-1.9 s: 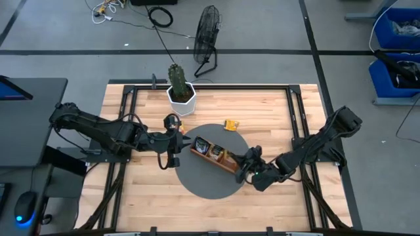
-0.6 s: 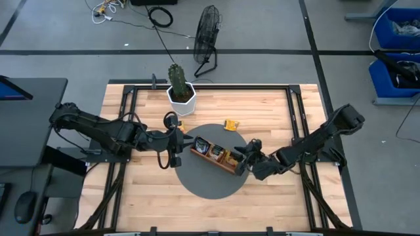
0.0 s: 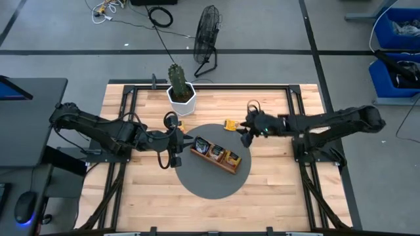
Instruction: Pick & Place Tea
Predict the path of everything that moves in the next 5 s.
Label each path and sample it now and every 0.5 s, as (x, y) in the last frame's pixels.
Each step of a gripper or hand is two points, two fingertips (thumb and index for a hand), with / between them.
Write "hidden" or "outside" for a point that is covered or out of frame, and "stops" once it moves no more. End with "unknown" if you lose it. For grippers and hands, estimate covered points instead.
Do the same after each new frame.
yellow tea packet: (231, 125) (231, 125) (231, 125) (231, 125) hidden hidden hidden (218, 132) (215, 131) (213, 131) (212, 133)
robot's left gripper: (193, 138)/(194, 142) (194, 134)/(194, 139) (194, 134)/(194, 138) (194, 134)/(194, 138) (194, 134)/(194, 138) (194, 134)/(195, 138) (204, 131)/(204, 136) (206, 127)/(207, 136) (207, 125)/(207, 136) (207, 131)/(207, 131) (206, 138)/(206, 138)
robot's right gripper: (236, 131)/(240, 125) (233, 125)/(236, 119) (228, 132)/(231, 123) (230, 132)/(231, 126) (230, 127)/(230, 127) (225, 116)/(225, 116) (224, 123)/(224, 123) (226, 131)/(226, 131) (218, 131)/(218, 131) (218, 129)/(218, 129) (222, 127)/(221, 119)

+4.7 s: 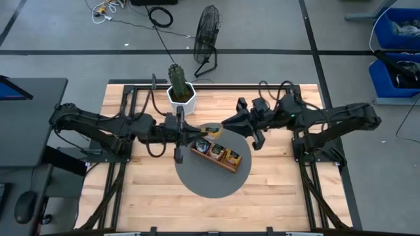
yellow tea packet: (212, 131) (211, 134) (211, 136) (211, 136) (219, 149) (227, 155) (230, 156) (231, 158) stops
robot's left gripper: (207, 133)/(207, 133) (206, 137)/(206, 137) (206, 137)/(206, 137) (205, 138)/(205, 140) (199, 146)/(199, 148) (199, 145)/(199, 146) (199, 145)/(199, 146) (199, 143)/(199, 144) (198, 138)/(198, 139) (165, 126)/(167, 128) (164, 126)/(173, 127)
robot's right gripper: (223, 127)/(222, 124) (217, 133)/(216, 124) (209, 138)/(208, 131) (210, 131)/(210, 131) (223, 135)/(223, 135) (229, 155)/(229, 155) (233, 156)/(233, 156) (232, 156)/(233, 155) (229, 160)/(233, 154) (225, 150)/(228, 144) (224, 149)/(228, 142)

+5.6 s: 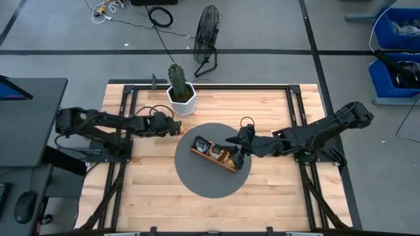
yellow and orange tea packet: (178, 127) (178, 127) (178, 128) (184, 132) (192, 136) (201, 138) (202, 135) (202, 132) (211, 131) (224, 142) (227, 157)
robot's left gripper: (167, 129)/(175, 129) (170, 131)/(178, 131) (172, 133)/(172, 133) (177, 136)/(177, 136) (187, 136)/(187, 136) (195, 136)/(195, 136) (196, 131)/(196, 131) (196, 131)/(196, 131) (195, 131)/(196, 133) stops
robot's right gripper: (223, 147)/(226, 140) (222, 147)/(225, 140) (222, 147)/(225, 140) (222, 147)/(225, 140) (214, 142)/(216, 137) (207, 132)/(209, 126) (204, 132)/(207, 126) (205, 130)/(205, 130) (212, 120)/(212, 119) (230, 146)/(230, 146) (232, 154)/(232, 154)

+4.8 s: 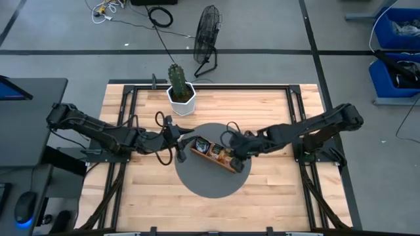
human hand: outside outside outside outside (0, 225)/(8, 214) (1, 221)/(17, 203) (1, 219)/(19, 201) stops
robot's left gripper: (194, 131)/(197, 136) (194, 129)/(197, 135) (194, 126)/(197, 132) (194, 125)/(197, 131) (193, 125)/(195, 131) (177, 122)/(177, 122) (165, 118)/(165, 118) (159, 123)/(159, 123) (164, 138)/(164, 138) stops
robot's right gripper: (231, 155)/(231, 155) (233, 155)/(233, 155) (232, 158)/(232, 158) (232, 161)/(233, 160) (239, 155)/(242, 150) (250, 145)/(250, 145) (249, 143)/(249, 143) (248, 142)/(248, 142) (250, 142)/(250, 142) (264, 131)/(264, 131) (262, 118)/(262, 118)

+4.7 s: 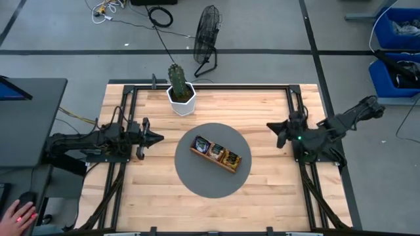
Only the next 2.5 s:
robot's right gripper: (267, 124)/(267, 124) (264, 120)/(264, 120) (274, 127)/(274, 127) (265, 132)/(265, 132) (261, 137)/(261, 137) (261, 138)/(261, 137)

